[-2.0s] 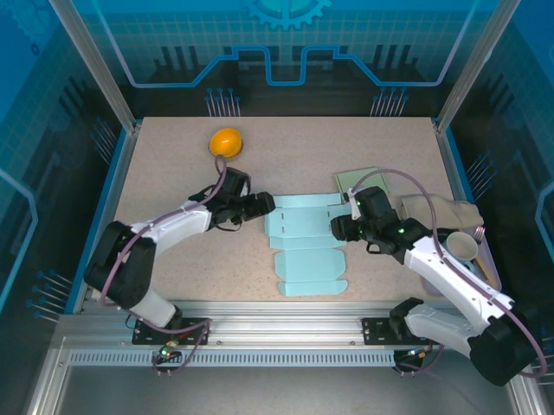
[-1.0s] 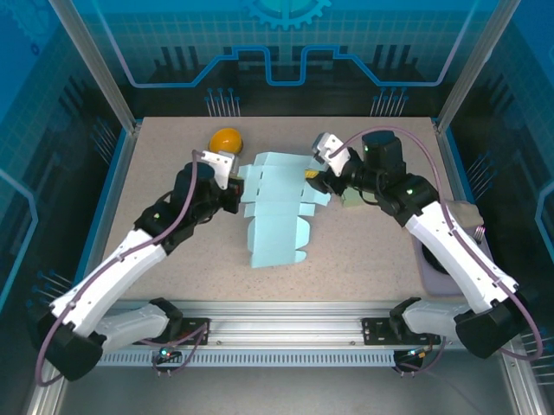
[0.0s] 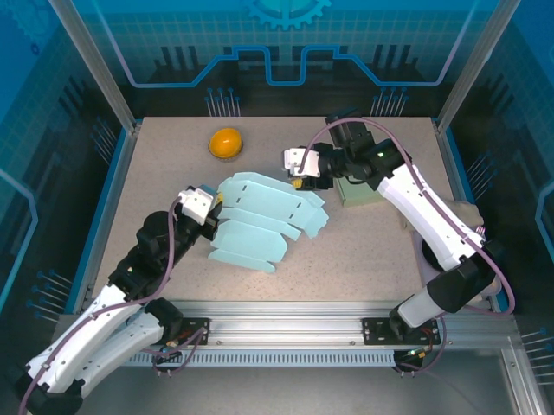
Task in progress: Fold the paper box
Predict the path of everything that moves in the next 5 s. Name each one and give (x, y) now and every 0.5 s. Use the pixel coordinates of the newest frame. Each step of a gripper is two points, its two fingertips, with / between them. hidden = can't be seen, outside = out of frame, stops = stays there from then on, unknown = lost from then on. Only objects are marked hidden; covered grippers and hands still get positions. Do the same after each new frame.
light blue paper box: (266, 218) (266, 216) (267, 214) (267, 215) (283, 211) (287, 207) (286, 206) (284, 207) (283, 207) (285, 208) (289, 217)
robot's left gripper: (219, 193)/(219, 194) (219, 193)/(220, 193) (220, 193)/(220, 193) (221, 193)/(221, 193) (206, 184)/(220, 193) (235, 168)/(248, 180) (254, 182)/(265, 195) (258, 179)/(269, 193) (245, 170)/(257, 182) (259, 181)/(269, 192) (257, 171)/(270, 181)
robot's right gripper: (294, 182)/(294, 164) (296, 180)/(298, 160) (294, 187)/(294, 175) (294, 185)/(294, 180) (306, 179)/(306, 179) (313, 184)/(313, 184) (313, 184)/(313, 184) (312, 187)/(312, 187) (312, 187)/(312, 187) stops

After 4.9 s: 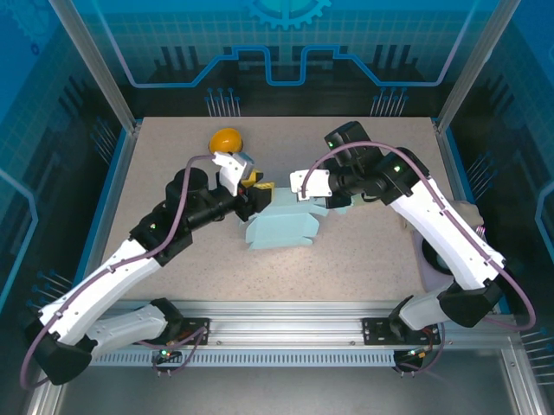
light blue paper box: (287, 213) (299, 235) (291, 235) (287, 238) (286, 237) (287, 240) (287, 241) (286, 241) (288, 241) (288, 245) (294, 246)
robot's left gripper: (262, 175)/(274, 184) (208, 174)/(225, 178) (215, 243)/(228, 240) (225, 243)/(237, 239) (223, 241)/(236, 238) (240, 219)/(250, 219) (242, 219)/(252, 218) (238, 226)/(244, 225) (248, 231)/(255, 230) (248, 222)/(256, 220) (214, 226)/(224, 223)
robot's right gripper: (314, 188)/(314, 188) (326, 204)/(326, 204) (307, 197)/(307, 197) (304, 202)/(304, 202) (304, 203)/(304, 203) (306, 203)/(306, 203) (306, 204)/(306, 204) (306, 204)/(306, 204) stops

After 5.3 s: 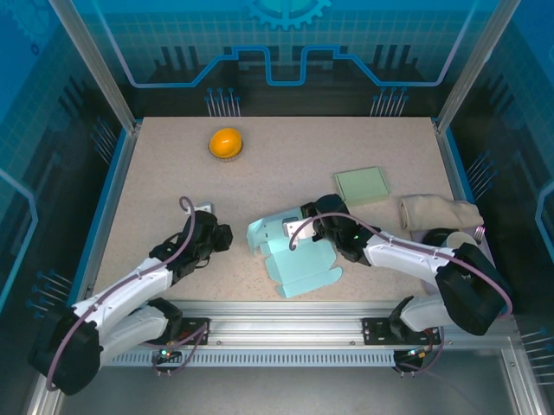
light blue paper box: (295, 247) (293, 238) (294, 235) (296, 235) (297, 235) (295, 231) (293, 227) (294, 228) (296, 231) stops
robot's left gripper: (217, 232)/(227, 231) (233, 233)/(242, 233) (238, 231)/(249, 233) (242, 228)/(254, 230) (251, 223)/(262, 226) (252, 215)/(265, 217) (254, 212)/(267, 215) (262, 212)/(272, 214) (241, 209)/(252, 211) (239, 219)/(249, 219) (254, 222)/(264, 223)
robot's right gripper: (303, 209)/(303, 209) (301, 203)/(301, 203) (300, 204)/(300, 204) (302, 202)/(302, 202) (303, 200)/(303, 200) (305, 199)/(305, 199) (305, 201)/(305, 201) (308, 194)/(308, 194) (304, 198)/(304, 198) stops

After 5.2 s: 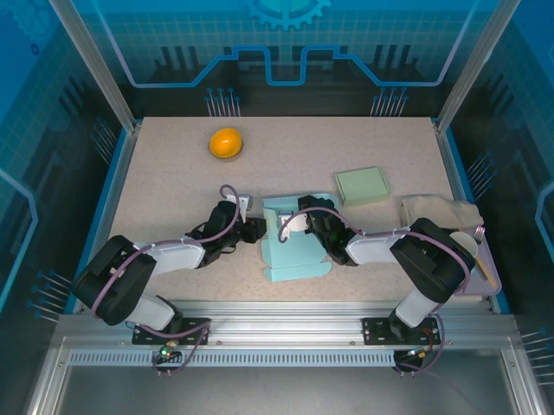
light blue paper box: (298, 235) (296, 234) (294, 234) (292, 235) (290, 236) (287, 236) (281, 233) (276, 232) (279, 237) (284, 242) (284, 241)
robot's left gripper: (254, 222)/(264, 223) (255, 221)/(267, 223) (256, 220)/(268, 222) (256, 220)/(270, 223) (256, 213)/(269, 217) (254, 213)/(263, 215) (252, 212)/(255, 213) (242, 212)/(244, 212) (255, 212)/(257, 213) (264, 213)/(266, 214) (256, 219)/(265, 223)
robot's right gripper: (301, 199)/(301, 199) (301, 199)/(301, 199) (299, 200)/(299, 200) (299, 203)/(299, 203) (299, 205)/(299, 205) (299, 206)/(299, 206) (294, 202)/(294, 202) (301, 210)/(302, 201) (295, 192)/(303, 182) (290, 213)/(298, 207) (290, 213)/(299, 207)

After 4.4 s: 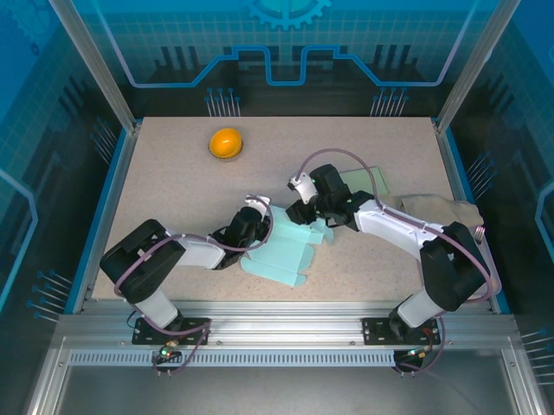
light blue paper box: (284, 242) (285, 241) (283, 240) (277, 236) (275, 233) (274, 233) (274, 232) (273, 230) (273, 229) (276, 228) (278, 233)
robot's left gripper: (263, 214)/(265, 214) (259, 216)/(267, 219) (251, 222)/(261, 225) (262, 212)/(268, 214) (264, 212)/(269, 214) (245, 206)/(254, 208) (242, 198)/(252, 201) (264, 196)/(271, 202) (275, 208)/(280, 214) (276, 224)/(281, 231) (243, 210)/(253, 214)

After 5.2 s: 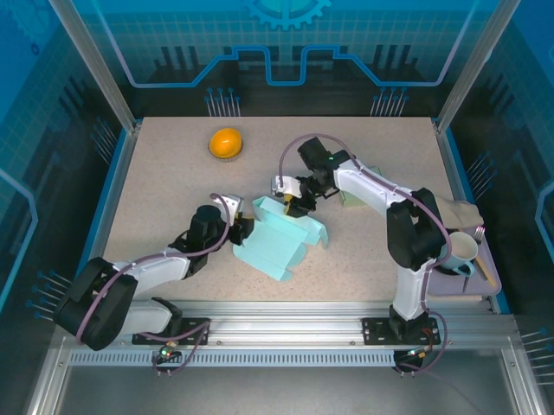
light blue paper box: (279, 237) (287, 249) (287, 252) (282, 253) (279, 248) (281, 243) (280, 241) (279, 241) (279, 236) (279, 231) (280, 231)
robot's left gripper: (242, 214)/(252, 218) (250, 221)/(260, 227) (260, 230)/(268, 237) (264, 220)/(273, 227) (264, 215)/(266, 216) (259, 215)/(265, 217) (259, 221)/(260, 222) (255, 218)/(262, 221) (259, 207)/(261, 208) stops
robot's right gripper: (287, 214)/(287, 206) (291, 225)/(289, 217) (292, 226)/(289, 218) (289, 228)/(286, 221) (289, 221)/(287, 214) (287, 219)/(287, 211) (286, 218)/(286, 211) (285, 217)/(285, 209) (284, 217)/(284, 209) (284, 216)/(286, 207) (284, 204)/(289, 196)

